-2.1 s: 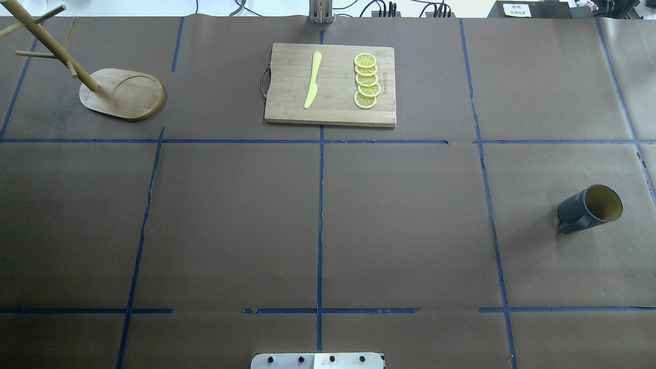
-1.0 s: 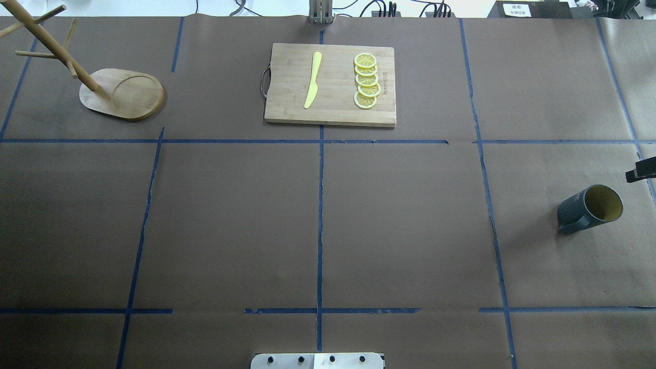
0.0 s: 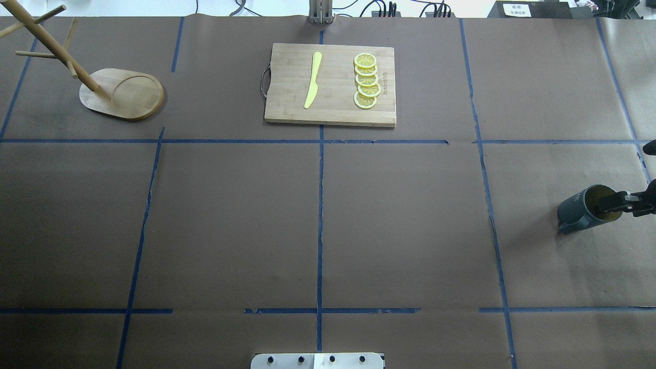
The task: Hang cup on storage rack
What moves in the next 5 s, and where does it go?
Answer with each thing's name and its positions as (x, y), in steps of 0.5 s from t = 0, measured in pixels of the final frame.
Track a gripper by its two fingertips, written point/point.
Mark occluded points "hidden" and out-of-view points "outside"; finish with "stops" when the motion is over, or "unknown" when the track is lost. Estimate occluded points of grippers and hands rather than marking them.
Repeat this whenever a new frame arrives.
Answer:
dark teal cup: (589, 209) (589, 209) (571, 206) (503, 180) (394, 184) (326, 196) (312, 201) stops
robot's right gripper: (598, 210)/(634, 212) (591, 214)/(616, 216) (588, 207)/(589, 207) (524, 181)/(526, 181) (394, 188)/(396, 189) (343, 206)/(344, 207) (328, 208)/(330, 210) (312, 191)/(339, 209) (338, 156)/(378, 175) (432, 116)/(476, 124) (584, 122)/(626, 116)

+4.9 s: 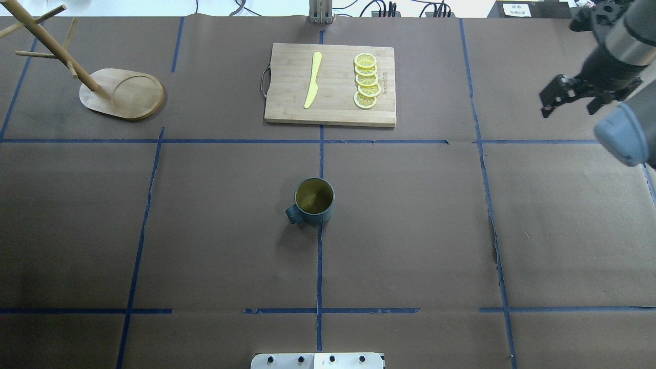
dark teal cup: (313, 202) (313, 202) (313, 202) (313, 202) (313, 202) (313, 202) (313, 202) (313, 202) (319, 199) (314, 181) (290, 135)
robot's left gripper: outside outside outside/(0, 138) (131, 133)/(150, 164) (235, 162)/(251, 194) (275, 191)/(289, 224) (283, 202)/(299, 235) (294, 208)/(309, 236) (303, 218)/(306, 224) (306, 209)/(311, 215) (289, 160)/(295, 161)
robot's right gripper: (543, 114)/(586, 111) outside outside stops

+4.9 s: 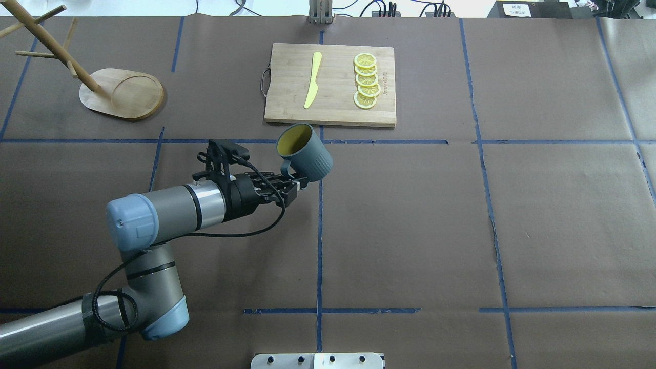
dark teal cup: (304, 153) (248, 83) (192, 16) (148, 10) (104, 5) (79, 7) (70, 15) (64, 21) stops
robot's left gripper: (297, 177)/(303, 180) (260, 109)/(263, 104) (200, 27)/(197, 16) outside outside outside (65, 8)/outside (58, 20)/(49, 11) (67, 35)/(34, 3) (48, 50)/(3, 9) (28, 89)/outside

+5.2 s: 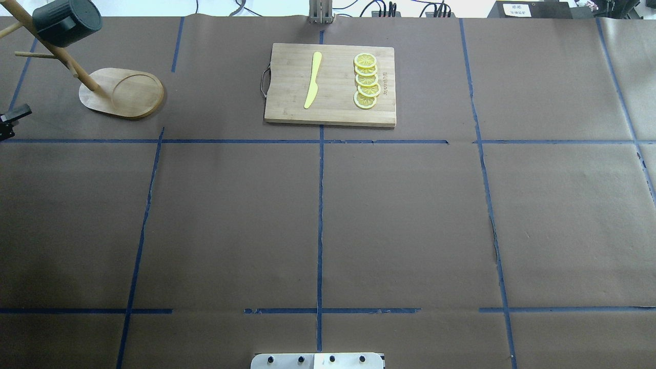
robot's left gripper: (29, 108)/outside (13, 129)/(15, 127) outside outside outside outside outside stops

